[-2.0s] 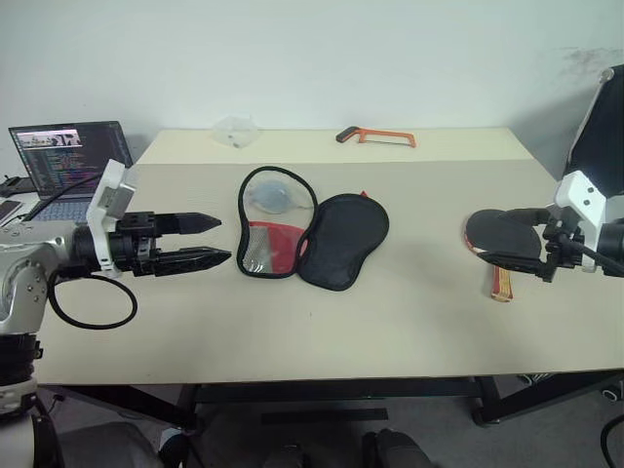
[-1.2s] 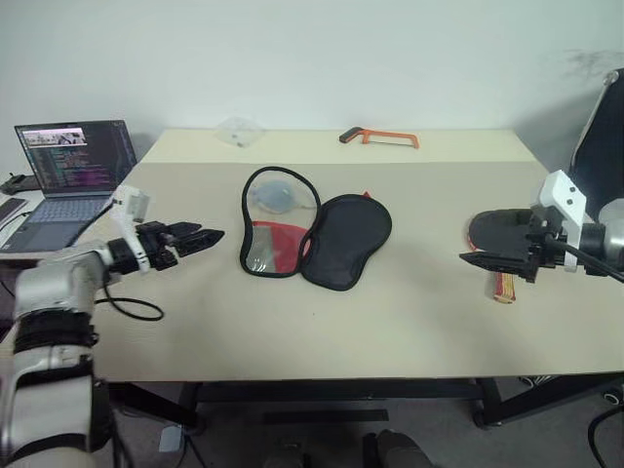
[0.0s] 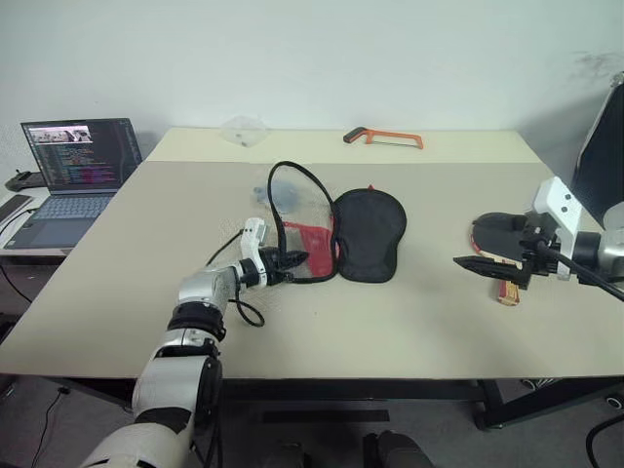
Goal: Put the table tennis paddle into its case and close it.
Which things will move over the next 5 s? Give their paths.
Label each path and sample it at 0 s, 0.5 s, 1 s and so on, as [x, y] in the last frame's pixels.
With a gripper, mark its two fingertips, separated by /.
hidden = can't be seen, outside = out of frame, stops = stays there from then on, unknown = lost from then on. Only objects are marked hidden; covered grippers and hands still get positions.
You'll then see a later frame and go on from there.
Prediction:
black and red paddle case: [338, 228] [359, 228] [380, 234] [384, 226] [365, 236] [362, 236] [358, 237] [350, 231] [341, 221] [350, 216] [349, 216]
left gripper: [303, 253]/[309, 255] [337, 250]/[343, 253] [359, 254]/[366, 256] [366, 247]/[372, 249] [349, 251]/[356, 253] [322, 250]/[333, 255] [295, 249]/[311, 258] [285, 246]/[301, 256] [283, 245]/[299, 255] [287, 246]/[304, 256] [289, 245]/[306, 255]
right gripper: [472, 222]/[452, 259] [470, 221]/[451, 258] [467, 223]/[449, 260] [459, 223]/[443, 259] [447, 227]/[430, 263] [430, 232]/[422, 257] [413, 236]/[415, 250] [404, 231]/[408, 242] [395, 222]/[399, 230] [402, 224]/[406, 233] [428, 223]/[440, 229]

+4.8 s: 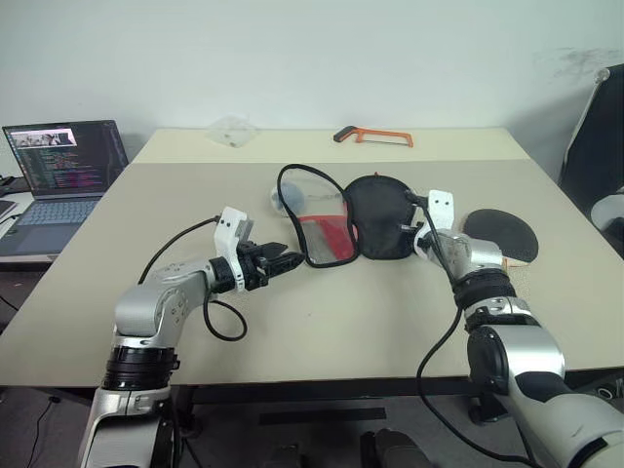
black and red paddle case: [347, 216] [352, 216] [349, 217] [346, 217] [333, 215] [344, 213] [341, 213] [339, 214] [346, 214] stops
table tennis paddle: [500, 248] [504, 249] [500, 247] [495, 245] [449, 186] [367, 202] [373, 205] [375, 207] [381, 209] stops
blue plush keychain: [288, 199] [292, 199] [289, 200] [287, 201] [272, 201] [284, 196] [280, 197] [279, 197] [285, 196] [288, 200] [290, 200]
left gripper: [289, 246]/[305, 256] [291, 243]/[306, 253] [295, 241]/[311, 251] [299, 240]/[316, 250] [296, 242]/[312, 252] [293, 247]/[309, 256] [291, 247]/[308, 256] [292, 246]/[310, 256] [283, 237]/[301, 247] [263, 223]/[282, 234] [271, 233]/[287, 247]
right gripper: [401, 223]/[405, 232] [470, 222]/[494, 224] [474, 238]/[493, 240] [478, 254]/[492, 255] [440, 204]/[451, 205] [367, 221]/[377, 222] [371, 224]/[382, 225] [369, 224]/[388, 226] [367, 208]/[395, 199] [410, 229]/[390, 260] [464, 204]/[440, 238]

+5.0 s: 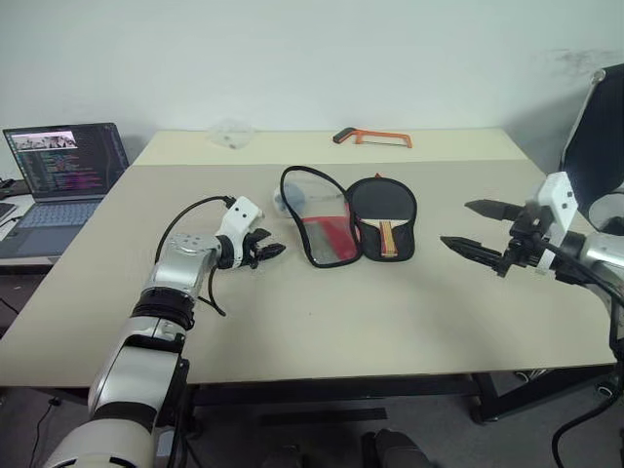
black and red paddle case: [349, 216] [353, 216] [377, 216] [383, 216] [381, 215] [375, 215] [369, 214] [363, 233] [355, 264] [346, 295] [345, 305]
table tennis paddle: [382, 212] [385, 212] [387, 212] [384, 212] [382, 212] [376, 211] [370, 211] [364, 228] [356, 257] [347, 286] [346, 296]
blue plush keychain: [290, 200] [293, 199] [296, 199] hidden [291, 199] [284, 199] [280, 200] [280, 203] [281, 208] [283, 213] [282, 219]
left gripper: [271, 233]/[287, 247] [304, 234]/[316, 243] [367, 226]/[383, 239] [365, 208]/[379, 223] [294, 219]/[311, 240] [255, 235]/[277, 261] [254, 239]/[278, 266] [258, 240]/[280, 268] [261, 240]/[283, 268] [265, 241]/[285, 269] [268, 241]/[288, 270]
right gripper: [464, 204]/[440, 238] [485, 213]/[459, 248] [510, 204]/[480, 241] [480, 210]/[466, 229] [425, 229]/[425, 237] [390, 234]/[393, 247] [373, 229]/[377, 241] [367, 253]/[369, 263] [365, 297]/[365, 305] [362, 340]/[362, 348] [361, 351]/[360, 360]

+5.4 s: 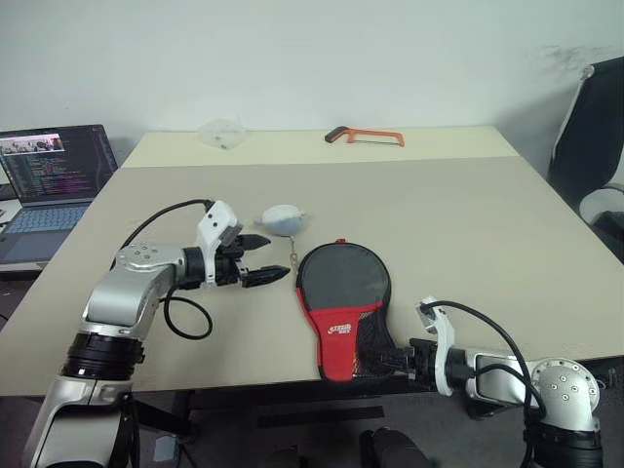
blue plush keychain: [282, 220] [284, 221] [287, 221] [291, 221] [295, 219] [314, 211] [368, 201] [390, 219] [399, 230] stops
left gripper: [271, 241]/[291, 270] [277, 232]/[296, 258] [283, 224]/[302, 246] [289, 215]/[308, 235] [291, 215]/[303, 227] [310, 206]/[321, 218] [364, 198]/[375, 211] [384, 212]/[394, 226] [391, 220]/[403, 241] [371, 206]/[390, 238] [337, 191]/[353, 218]
right gripper: [361, 352]/[360, 361] [356, 331]/[353, 342] [348, 307]/[344, 315] [340, 283]/[335, 289] [342, 284]/[337, 290] [342, 285]/[337, 291] [339, 287]/[334, 292] [341, 288]/[336, 294] [341, 289]/[336, 295] [341, 290]/[336, 296] [361, 257]/[347, 272]

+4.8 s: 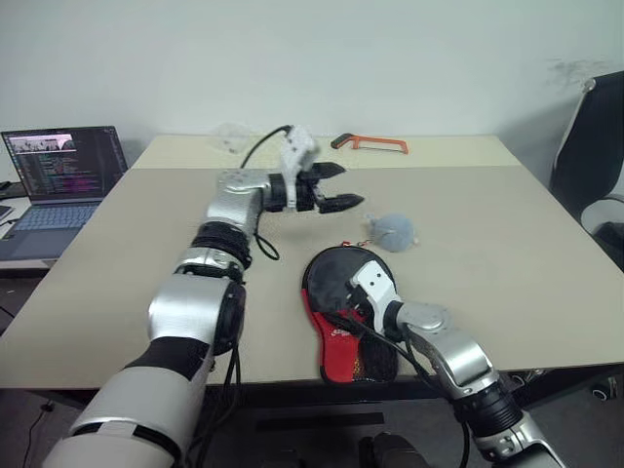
black and red paddle case: [350, 311] [356, 311] [349, 310] [352, 310] [352, 310] [354, 311] [359, 314] [367, 316] stops
table tennis paddle: [350, 301] [356, 301] [349, 300] [352, 300] [352, 300] [354, 301] [359, 304] [367, 306] stops
blue plush keychain: [393, 232] [399, 230] [392, 231] [395, 232] [391, 236] [410, 230] [446, 263] [467, 302] [455, 391] [450, 419] [465, 372]
left gripper: [346, 170]/[366, 199] [323, 222]/[334, 248] [364, 264]/[377, 273] [363, 280]/[374, 288] [367, 285]/[377, 291] [370, 285]/[380, 291] [370, 290]/[380, 296] [368, 292]/[378, 298] [369, 295]/[380, 301] [356, 291]/[366, 299] [292, 267]/[300, 290]
right gripper: [345, 293]/[340, 300] [384, 202]/[357, 230] [432, 177]/[399, 181] [418, 207]/[390, 211] [394, 223]/[375, 227] [413, 216]/[402, 222] [444, 248]/[433, 257] [466, 292]/[453, 304] [456, 383]/[450, 399] [451, 405]/[446, 426] [461, 325]/[455, 357]

